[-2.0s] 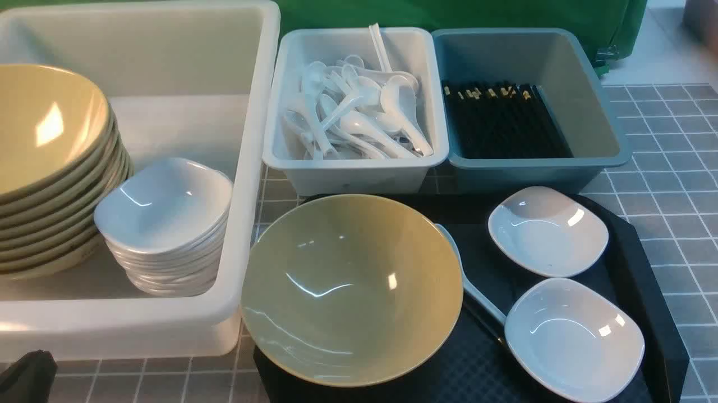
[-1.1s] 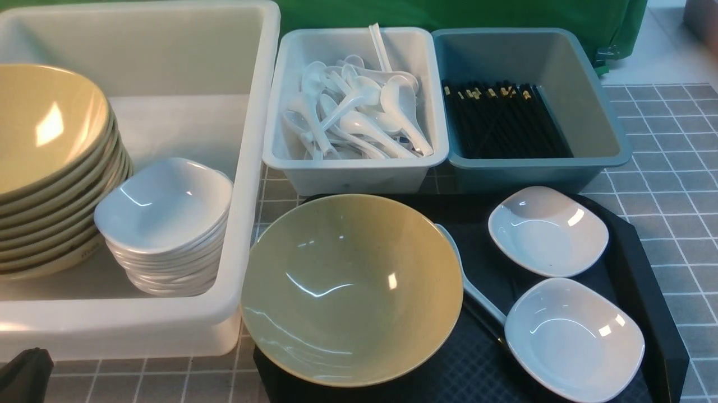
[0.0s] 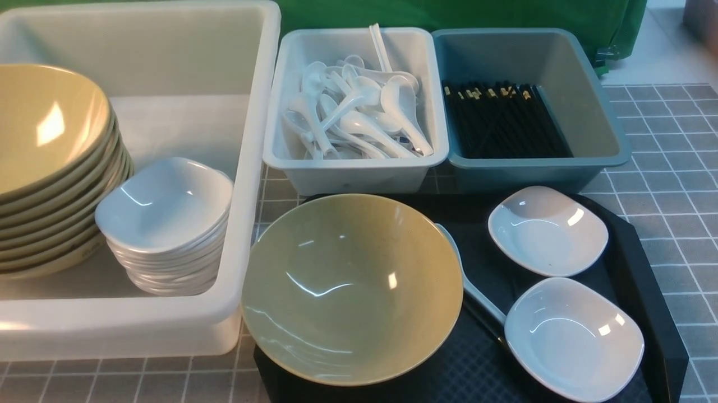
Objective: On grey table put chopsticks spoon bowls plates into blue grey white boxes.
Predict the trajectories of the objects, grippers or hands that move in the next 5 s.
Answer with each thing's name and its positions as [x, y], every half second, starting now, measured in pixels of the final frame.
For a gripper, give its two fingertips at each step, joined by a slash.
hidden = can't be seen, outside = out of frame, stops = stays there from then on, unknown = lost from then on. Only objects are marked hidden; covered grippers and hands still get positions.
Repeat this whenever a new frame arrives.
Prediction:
large yellow bowl: [352, 290] [364, 296] [376, 302] [425, 309] [422, 306] [363, 108] [5, 38] [5, 122] stops
small white dish: [574, 339] [574, 339] [574, 339] [574, 339] [574, 339] [574, 339] [574, 339] [574, 339] [574, 339] [574, 340] [555, 303]
robot's left gripper: outside [308, 173]/[308, 173] [454, 325]/[454, 325] [397, 202]/[419, 218] [363, 251]/[372, 257] [284, 63]/[285, 63] outside outside outside [119, 43]/[119, 43] [52, 234]/[52, 234]
robot's right gripper: outside outside outside outside outside outside outside outside [697, 307]/[714, 303] [599, 328]/[641, 309] [600, 324]/[612, 318]

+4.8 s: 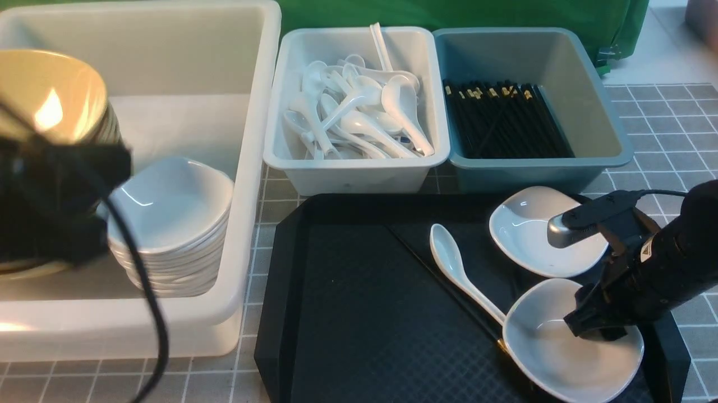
small white dish: [572, 340] [528, 246] [202, 153] [164, 201] stops
small white dish: [549, 232] [549, 232] [549, 232] [549, 232] [548, 242] [547, 251] [524, 234] [404, 151] [274, 111] [173, 175] [163, 197]
black chopstick with gold band: [515, 305] [512, 305] [512, 305] [512, 305] [512, 305] [512, 305] [510, 305] [504, 305] stops
robot's left gripper: [126, 152]/[126, 152] outside outside outside outside stops
robot's right gripper: [578, 329]/[611, 314] [569, 213]/[574, 212] [267, 136]/[272, 135] [274, 146]/[299, 137] [546, 252]/[549, 251] [545, 253]/[563, 244] [561, 249]/[594, 239] [586, 187]/[592, 186] [307, 105]/[313, 104] [202, 143]/[236, 134] [475, 252]/[496, 233]

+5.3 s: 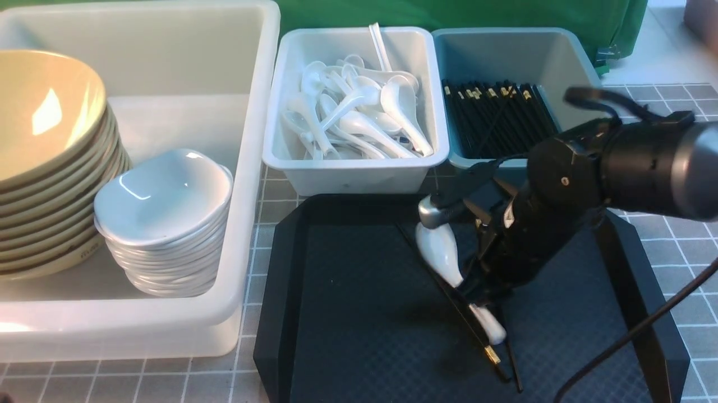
white soup spoon: [454, 278] [453, 278] [458, 275] [458, 278] [370, 45] [347, 76] [323, 108] [314, 121] stops
black chopstick with gold band: [453, 302] [419, 325] [413, 331] [413, 331] [413, 331] [413, 331] [413, 331] [413, 331] [413, 331] [413, 331] [424, 260]
black chopstick with gold band: [499, 305] [500, 304] [504, 303] [514, 302] [513, 301] [512, 298] [511, 295] [515, 193] [512, 78] [518, 115] [518, 115]
robot's left gripper: outside [45, 295]/[45, 295] [44, 288]/[44, 288] [43, 284]/[43, 284] [41, 277]/[41, 277] stops
robot's right gripper: [475, 299]/[494, 284] [476, 292]/[478, 290] [473, 269]/[484, 261] [467, 296]/[477, 287] [376, 78]/[390, 68] [443, 198]/[471, 182] [492, 293]/[506, 283] [505, 81]/[509, 78] [497, 92]/[526, 81] [408, 349]/[428, 320] [421, 326]/[424, 322]

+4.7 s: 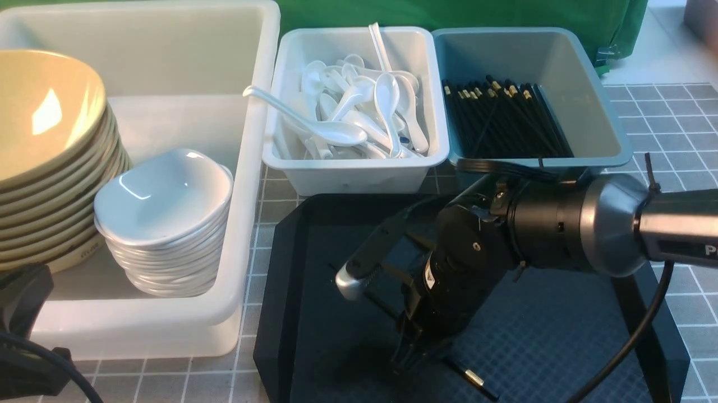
white soup spoon: [314, 121] [314, 121] [314, 121] [314, 122] [324, 124] [332, 126] stops
black chopstick with gold band: [413, 331] [432, 213] [472, 141] [490, 117] stops
robot's left gripper: [42, 277]/[42, 277] [42, 277]/[42, 277] [42, 277]/[42, 277] [42, 277]/[42, 277] [45, 292]/[45, 292] [43, 281]/[43, 281] stops
robot's right gripper: [412, 353]/[428, 332] [418, 195]/[422, 191] [490, 28]/[511, 22] [332, 127]/[333, 124] [292, 93]/[294, 91] outside [622, 125]/[630, 119] [676, 297]/[685, 291] outside outside outside

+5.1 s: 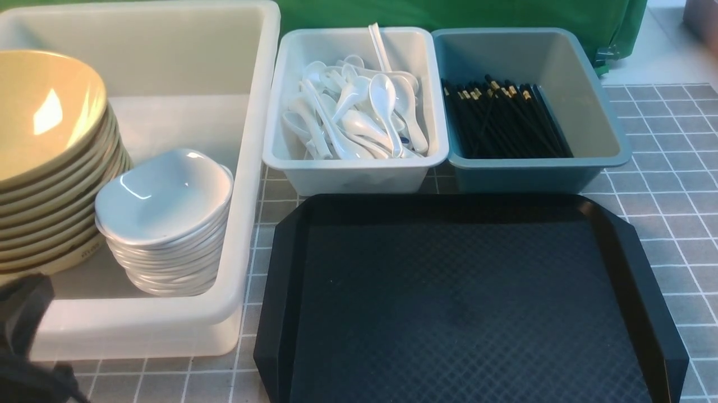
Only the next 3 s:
robot's left gripper: [42, 286]/[42, 286] [56, 364]/[56, 364] stops

